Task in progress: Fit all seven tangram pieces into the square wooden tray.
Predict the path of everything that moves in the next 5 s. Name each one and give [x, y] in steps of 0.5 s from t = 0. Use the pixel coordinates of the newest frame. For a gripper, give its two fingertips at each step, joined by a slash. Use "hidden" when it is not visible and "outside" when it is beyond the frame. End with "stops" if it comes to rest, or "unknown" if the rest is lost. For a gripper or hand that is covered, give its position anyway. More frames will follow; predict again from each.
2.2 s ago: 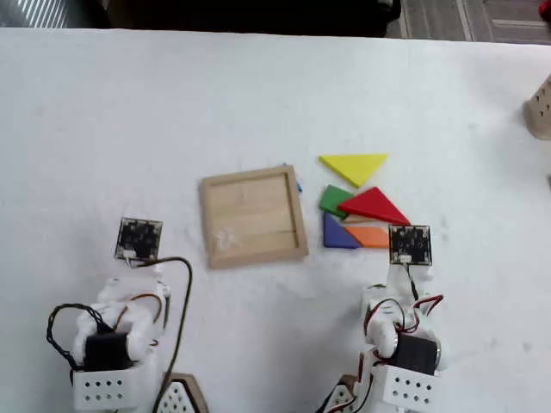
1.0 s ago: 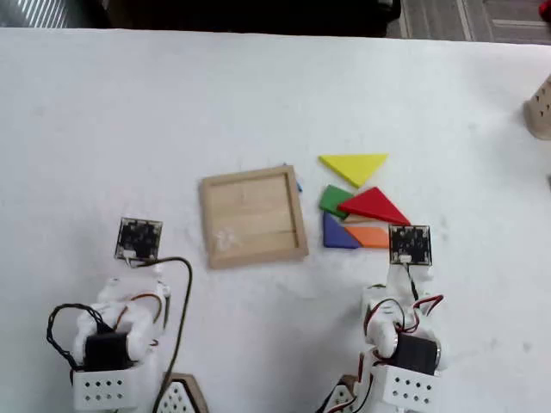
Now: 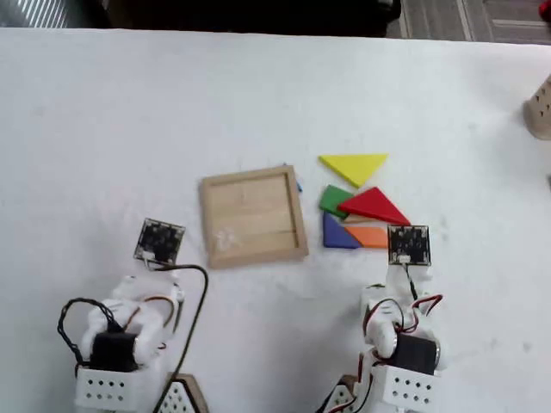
square wooden tray: [254, 216] [254, 216] [254, 216] [254, 216] [252, 216] [242, 219] [230, 220] stops
left gripper: [155, 287]/[164, 290] [168, 260]/[186, 260] [182, 232]/[209, 230] [193, 211]/[225, 208] [193, 217]/[214, 212] [186, 215]/[198, 212] [179, 211]/[197, 209] [170, 232]/[195, 229] [152, 244]/[180, 239] [139, 243]/[166, 236] [134, 240]/[161, 233]
right gripper: [384, 289]/[393, 289] [384, 289]/[393, 289] [384, 289]/[393, 289] [384, 289]/[393, 289] [384, 289]/[393, 289] [384, 289]/[393, 289] [384, 289]/[395, 289] [382, 288]/[394, 286] [367, 281]/[379, 274] [338, 263]/[354, 252] [325, 251]/[343, 236]

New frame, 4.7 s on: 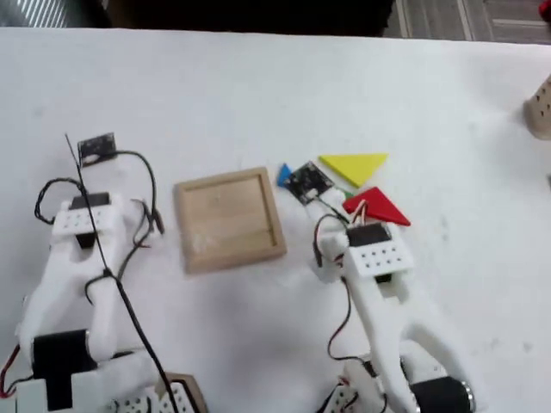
left gripper: [134, 241]/[161, 234] [134, 239]/[161, 232] [134, 237]/[161, 230] [134, 236]/[161, 229] [134, 236]/[161, 229] [134, 236]/[161, 229] [134, 236]/[161, 229] [128, 237]/[154, 228] [128, 237]/[154, 228] [132, 236]/[156, 227] [165, 219]/[180, 212]
right gripper: [325, 255]/[343, 241] [324, 248]/[344, 233] [323, 242]/[345, 225] [322, 238]/[343, 222] [322, 236]/[340, 221] [322, 234]/[337, 221] [299, 223]/[313, 211] [242, 230]/[254, 216] [221, 228]/[237, 211] [319, 212]/[342, 202] [350, 251]/[375, 245]

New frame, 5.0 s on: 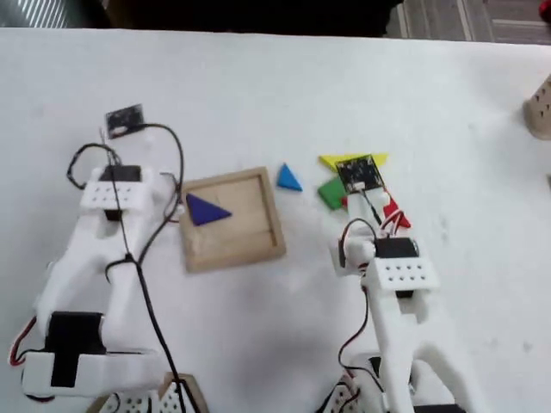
purple triangle: [205, 211] [204, 209] [204, 209] [244, 208] hidden [244, 208] [238, 221] [223, 241] [215, 249] [212, 249] [210, 250]
left gripper: [165, 219]/[180, 212] [193, 213]/[203, 204] [193, 213]/[203, 204] [234, 210]/[246, 206] [256, 200]/[267, 199] [250, 197]/[260, 195] [245, 210]/[255, 208] [232, 232]/[242, 233] [220, 244]/[230, 246] [210, 248]/[221, 249] [201, 251]/[211, 253]

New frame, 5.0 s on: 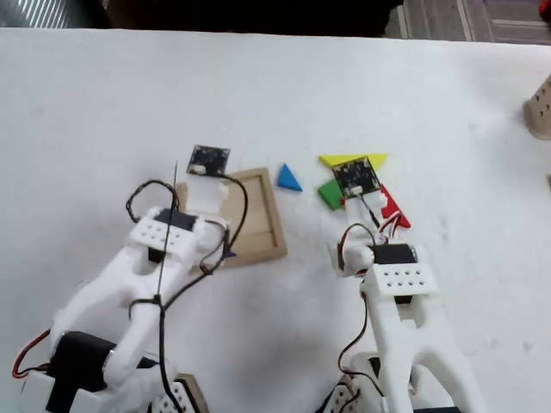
square wooden tray: [230, 220] [230, 220] [230, 220] [222, 230] [215, 238] [214, 239] [214, 240] [210, 249] [208, 256] stops
purple triangle: [210, 250] [210, 250] [210, 250] [205, 262] [201, 270] [200, 272] [200, 274] [196, 283] [194, 289] stops
left gripper: [201, 251]/[211, 253] [201, 241]/[211, 242] [205, 242]/[216, 243] [207, 259]/[217, 260] [194, 257]/[204, 257] [188, 258]/[199, 259] [192, 270]/[202, 271] [184, 265]/[195, 267] [158, 254]/[167, 254] [106, 240]/[114, 234] [91, 233]/[99, 226]
right gripper: [350, 256]/[373, 249] [350, 256]/[373, 249] [350, 256]/[373, 249] [350, 256]/[373, 249] [350, 256]/[373, 249] [350, 256]/[373, 249] [350, 256]/[373, 249] [350, 256]/[373, 249] [337, 257]/[359, 249] [305, 260]/[325, 249] [274, 252]/[294, 239]

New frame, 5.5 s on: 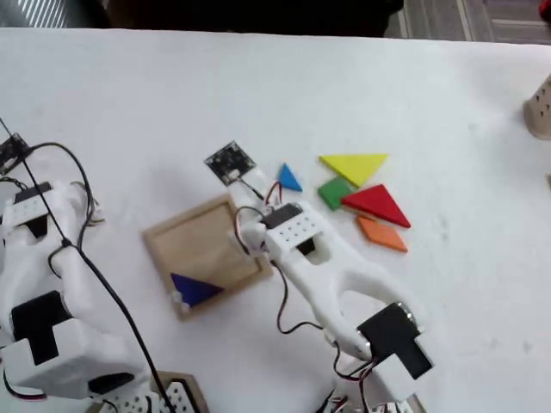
square wooden tray: [208, 256] [219, 252] [231, 248] [245, 245] [262, 245] [262, 245] [257, 247] stops
purple triangle: [194, 289] [204, 284] [215, 280] [226, 275] [237, 271] [237, 271] [235, 277] [235, 277] hidden hidden hidden
right gripper: [244, 240]/[263, 226] [257, 237]/[273, 226] [269, 235]/[284, 226] [284, 233]/[297, 227] [291, 238]/[305, 232] [251, 248]/[267, 237] [234, 267]/[250, 254] [236, 270]/[251, 257] [238, 291]/[241, 271] [236, 289]/[237, 269] [234, 287]/[234, 267]

